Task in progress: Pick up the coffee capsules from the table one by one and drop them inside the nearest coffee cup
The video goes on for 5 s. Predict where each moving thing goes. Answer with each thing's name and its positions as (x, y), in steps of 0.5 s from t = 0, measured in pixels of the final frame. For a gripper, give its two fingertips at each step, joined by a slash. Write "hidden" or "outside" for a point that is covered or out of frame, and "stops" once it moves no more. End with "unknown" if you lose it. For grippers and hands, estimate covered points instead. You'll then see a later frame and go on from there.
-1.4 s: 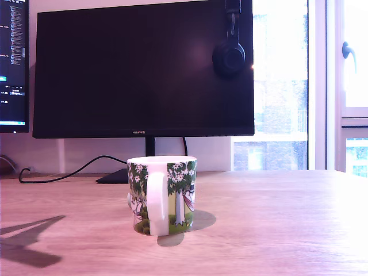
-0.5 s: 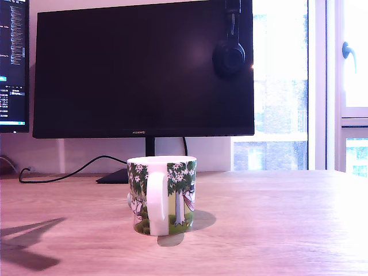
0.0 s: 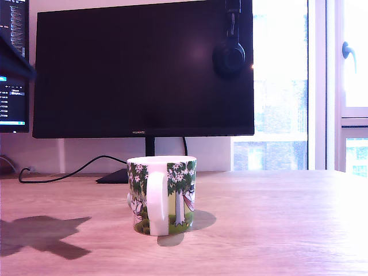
white coffee capsule: (141, 198) (141, 198) (141, 198) (141, 198) (141, 198) (141, 198) (141, 198) (141, 198) (140, 199) (131, 202) (117, 208)
gripper: (31, 75)/(31, 75) (38, 91)/(38, 91) (55, 108)/(55, 108) (71, 138)/(71, 138) (104, 127)/(104, 127) (139, 137)/(139, 137) (162, 165)/(162, 165) (166, 182)/(166, 182) (163, 187)/(163, 187) (152, 200)/(152, 200) (136, 214)/(136, 214)

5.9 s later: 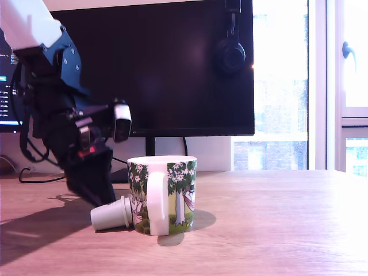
white coffee capsule: (112, 214) (113, 210) (112, 211) (112, 211) (112, 210) (112, 210) (112, 210) (112, 210) (111, 209) (105, 195) (105, 162)
gripper: (118, 220)/(118, 220) (106, 192)/(106, 192) (86, 178)/(87, 178) (68, 210)/(68, 210) (77, 195)/(77, 195) (78, 178)/(89, 182) (84, 198)/(106, 210) (101, 208)/(122, 220) (110, 216)/(121, 222) (105, 217)/(111, 220) (98, 155)/(104, 155)

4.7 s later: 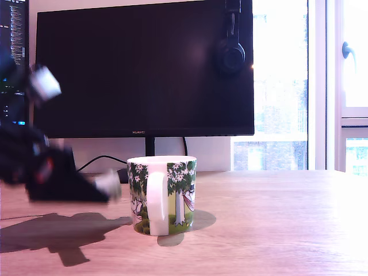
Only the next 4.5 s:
white coffee capsule: (102, 187) (107, 146) (128, 114) (144, 134) (150, 146) (151, 146) hidden hidden hidden hidden
gripper: (101, 197)/(108, 199) (101, 152)/(107, 150) (127, 124)/(134, 120) (143, 147)/(152, 144) (147, 154)/(156, 152) (147, 155)/(158, 153) (140, 156)/(167, 151) (156, 112)/(166, 108) (104, 121)/(104, 120) (7, 133)/(7, 133)

